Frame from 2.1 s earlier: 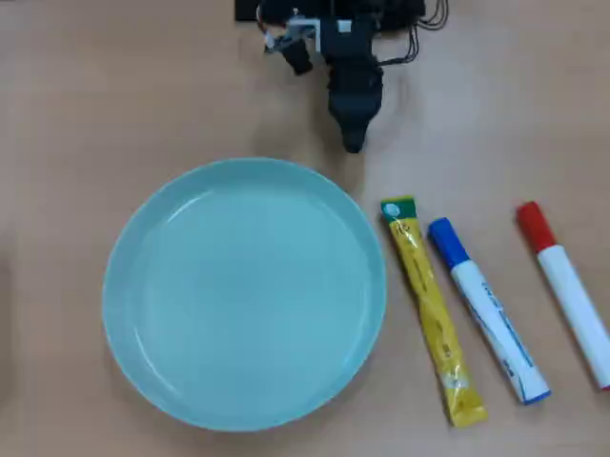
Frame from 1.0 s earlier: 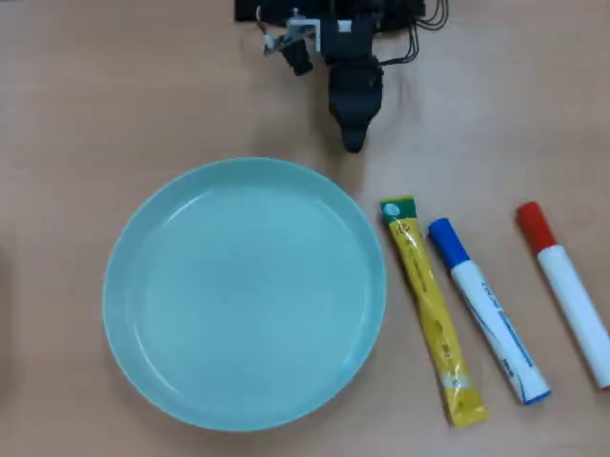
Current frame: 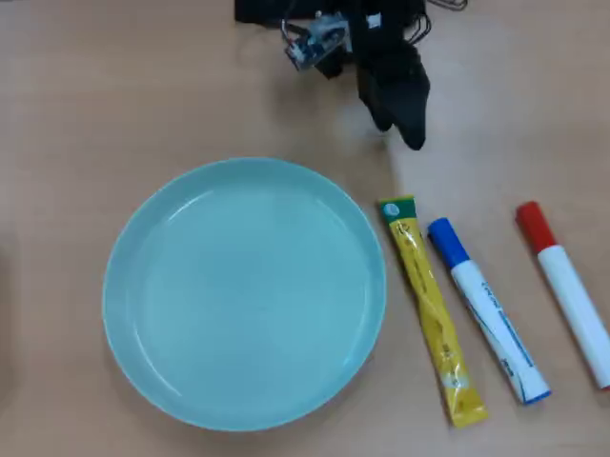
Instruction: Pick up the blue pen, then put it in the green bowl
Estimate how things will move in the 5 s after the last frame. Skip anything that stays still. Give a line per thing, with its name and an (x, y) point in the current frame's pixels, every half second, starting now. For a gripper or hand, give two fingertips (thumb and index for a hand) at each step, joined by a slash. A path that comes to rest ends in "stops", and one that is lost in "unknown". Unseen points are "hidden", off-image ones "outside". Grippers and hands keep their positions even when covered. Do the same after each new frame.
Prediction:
blue-capped white marker: (489, 310) (489, 310) (489, 310) (489, 310) (489, 310) (489, 310) (490, 310) (498, 306) (520, 296) (516, 288) (503, 268)
gripper: (415, 161)/(391, 132) (485, 143)/(439, 118) (524, 171)/(487, 128) (489, 230)/(495, 172) (461, 288)/(499, 237) (471, 318)/(526, 278) (469, 325)/(527, 291) (495, 328)/(534, 309) (518, 324)/(537, 316) (507, 309)/(525, 301) (500, 289)/(517, 280)

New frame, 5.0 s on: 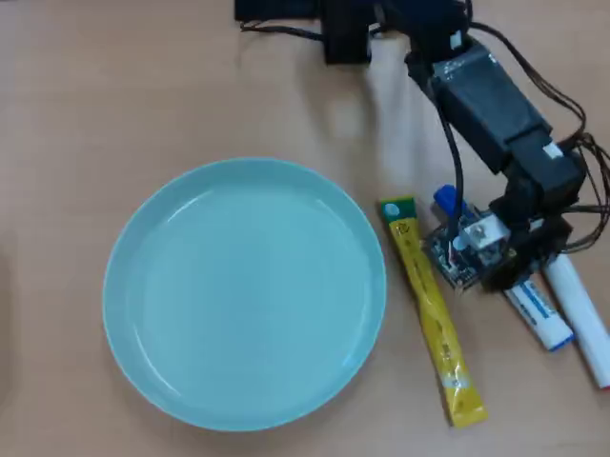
blue-capped white marker: (503, 268) (520, 246) (518, 217) (467, 172) (412, 156) (362, 186) (291, 211) (266, 232) (266, 248) (265, 250) (264, 260)
gripper: (500, 289)/(517, 280) (514, 268)/(531, 257) (512, 236)/(529, 223) (475, 195)/(484, 182) (427, 178)/(431, 167) (372, 206)/(379, 195) (282, 225)/(295, 214) (263, 251)/(276, 241) (262, 271)/(274, 260) (266, 273)/(276, 260) (265, 284)/(274, 272)

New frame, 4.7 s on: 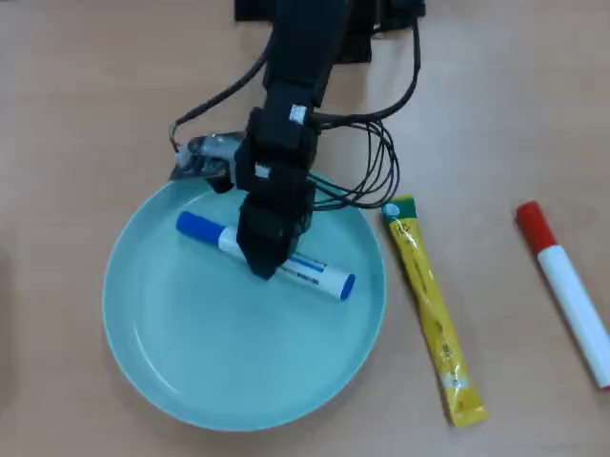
blue-capped white marker: (266, 256) (263, 262) (249, 291) (236, 316) (227, 333) (219, 348) (215, 352) stops
gripper: (266, 279)/(276, 266) (265, 286)/(274, 274) (263, 290)/(274, 273) (241, 312)/(277, 263) (256, 301)/(294, 250) (326, 239)/(349, 186) (356, 185)/(370, 139) (357, 150)/(363, 117) (357, 155)/(360, 136) (358, 144)/(358, 144) (357, 144)/(357, 144)

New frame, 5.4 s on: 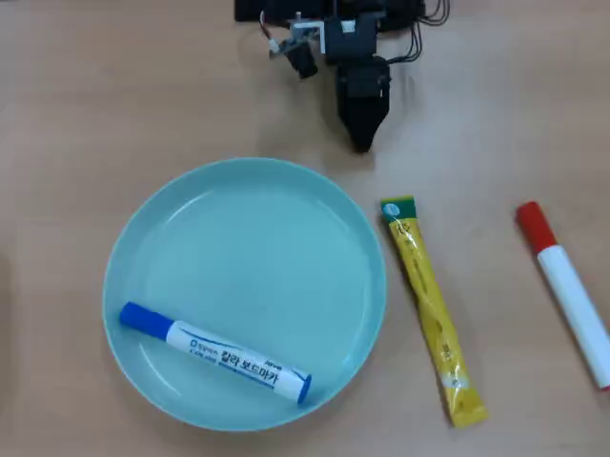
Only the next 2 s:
blue-capped white marker: (215, 352) (215, 352) (351, 309) (475, 187) (527, 165)
yellow stick packet: (433, 312) (433, 312) (433, 312) (465, 220) (506, 126)
human hand: outside (219, 246)/(212, 294) (298, 231)/(302, 274) (413, 141)/(414, 169) (461, 97)/(451, 126)

